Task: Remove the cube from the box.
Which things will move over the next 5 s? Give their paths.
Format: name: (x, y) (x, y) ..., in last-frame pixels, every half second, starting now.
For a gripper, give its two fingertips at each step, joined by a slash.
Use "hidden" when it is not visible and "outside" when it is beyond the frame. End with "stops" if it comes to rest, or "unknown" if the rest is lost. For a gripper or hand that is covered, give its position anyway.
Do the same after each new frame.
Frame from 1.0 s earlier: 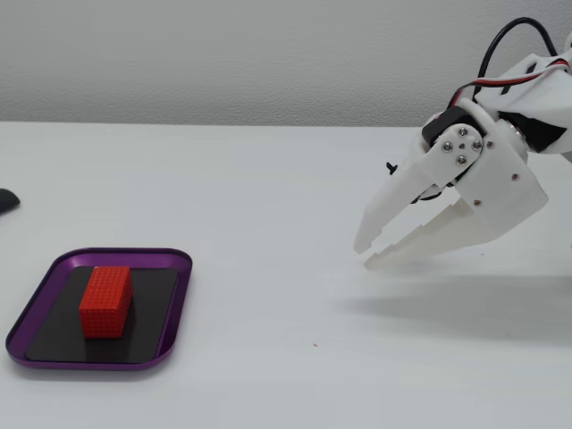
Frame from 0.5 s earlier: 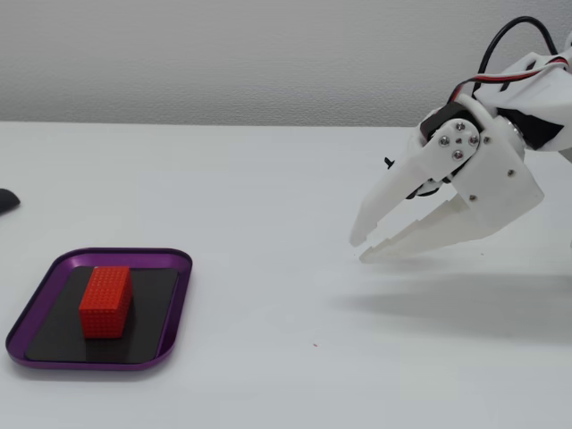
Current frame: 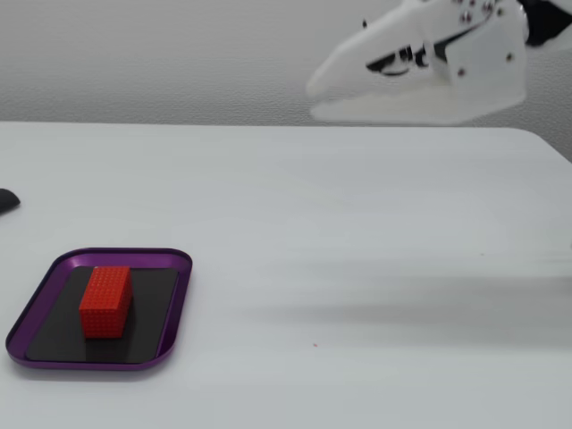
red block: (106, 302) (106, 302) (106, 302) (106, 302) (106, 302) (97, 293) (91, 285) (90, 273) (89, 271) (85, 271) (79, 271)
white robot gripper: (308, 92)/(312, 113) (207, 147)/(252, 190) (73, 212)/(159, 249) (52, 283)/(139, 311) (77, 292)/(139, 311) (104, 293)/(133, 305) (99, 287)/(134, 301) (68, 257)/(125, 285) (41, 205)/(92, 245) (37, 203)/(77, 247) (46, 236)/(76, 279)

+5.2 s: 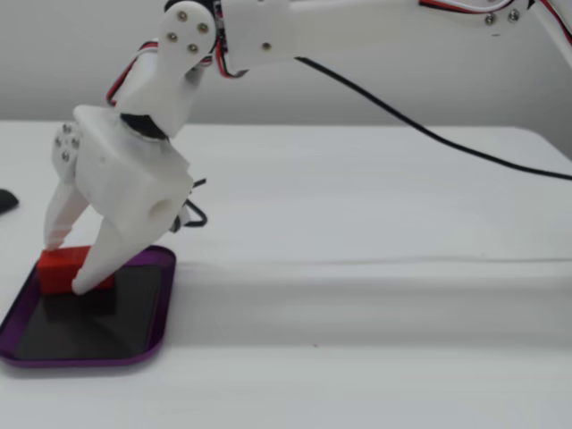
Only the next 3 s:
red block: (76, 271) (71, 262) (75, 254) (72, 236) (73, 181) (161, 175) (284, 211)
white robot gripper: (50, 249)/(76, 291) (57, 242)/(83, 285) (81, 237)/(102, 273) (73, 217)/(97, 251) (61, 161)/(101, 194) (137, 157)/(189, 190) (260, 189)/(312, 223)

